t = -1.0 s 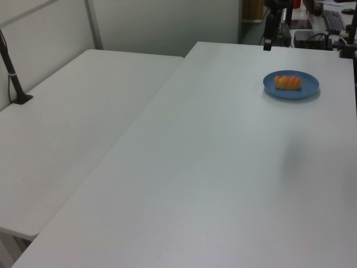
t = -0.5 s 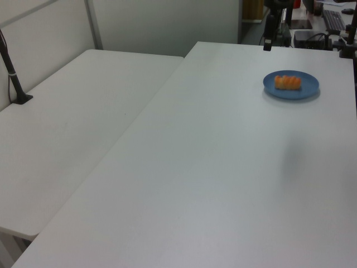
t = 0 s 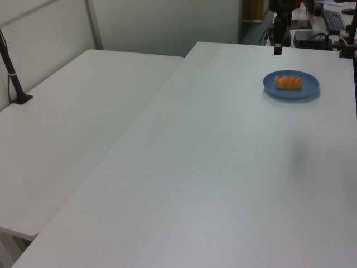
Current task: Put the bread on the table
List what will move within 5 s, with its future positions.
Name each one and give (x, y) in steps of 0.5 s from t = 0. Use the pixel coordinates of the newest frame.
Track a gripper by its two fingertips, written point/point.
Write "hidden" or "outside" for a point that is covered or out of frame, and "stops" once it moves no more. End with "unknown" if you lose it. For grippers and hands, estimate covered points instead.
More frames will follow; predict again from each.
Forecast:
orange bread roll: (288, 83) (288, 83) (288, 83) (288, 83) (288, 83) (288, 83) (292, 75) (296, 74) (288, 101) (278, 128) (273, 133)
gripper: (279, 44)/(277, 54) (292, 32)/(294, 40) (296, 38)/(294, 48) (292, 58)/(290, 69) (288, 72)/(287, 84) (288, 82)/(287, 89) (293, 76)/(292, 81) (296, 75)/(297, 79) (289, 103)/(291, 108) (277, 127)/(278, 133) (271, 126)/(272, 136)

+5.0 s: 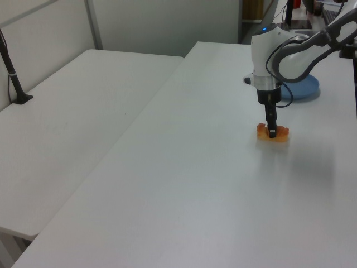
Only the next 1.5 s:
gripper: (271, 126)/(272, 136) (268, 103)/(267, 115) (280, 49)/(272, 59) (284, 37)/(274, 46)

